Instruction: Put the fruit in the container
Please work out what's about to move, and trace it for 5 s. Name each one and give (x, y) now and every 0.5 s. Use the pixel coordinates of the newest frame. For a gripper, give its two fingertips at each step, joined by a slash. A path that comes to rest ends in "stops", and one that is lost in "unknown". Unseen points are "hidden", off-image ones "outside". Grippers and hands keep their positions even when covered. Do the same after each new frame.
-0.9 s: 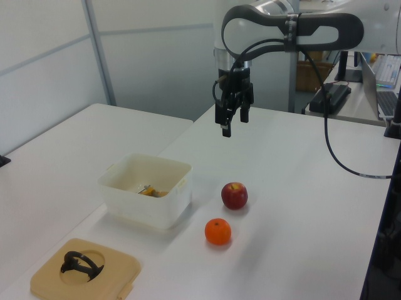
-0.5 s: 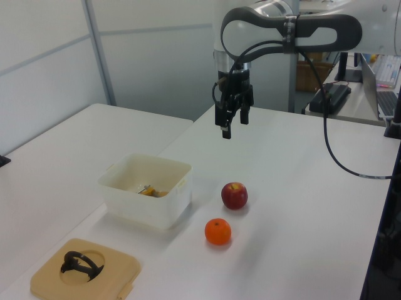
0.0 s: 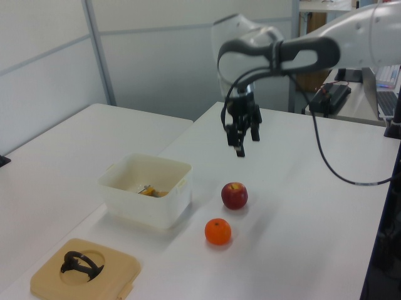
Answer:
red apple: (234, 196) (234, 196) (231, 196) (229, 175) (196, 151) (161, 171) (149, 186) stops
orange: (218, 232) (218, 232) (218, 232) (218, 232) (218, 232) (218, 232) (218, 232) (218, 232) (217, 227) (208, 195) (179, 165)
gripper: (256, 143)/(242, 157) (250, 176)/(239, 193) (244, 188)/(234, 204) (239, 176)/(230, 191) (214, 136)/(204, 150) (171, 159)/(154, 174) (205, 165)/(191, 182) (226, 194)/(219, 213) (218, 217)/(212, 239) (216, 206)/(210, 224) (188, 154)/(177, 169)

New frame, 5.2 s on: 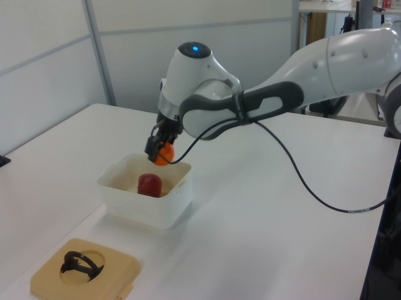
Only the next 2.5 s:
orange: (161, 153) (159, 202) stops
gripper: (168, 147)/(153, 160) (161, 155)/(138, 166) (204, 148)/(186, 166) (235, 138)/(222, 156) (233, 129)/(219, 146) (235, 127)/(221, 144)

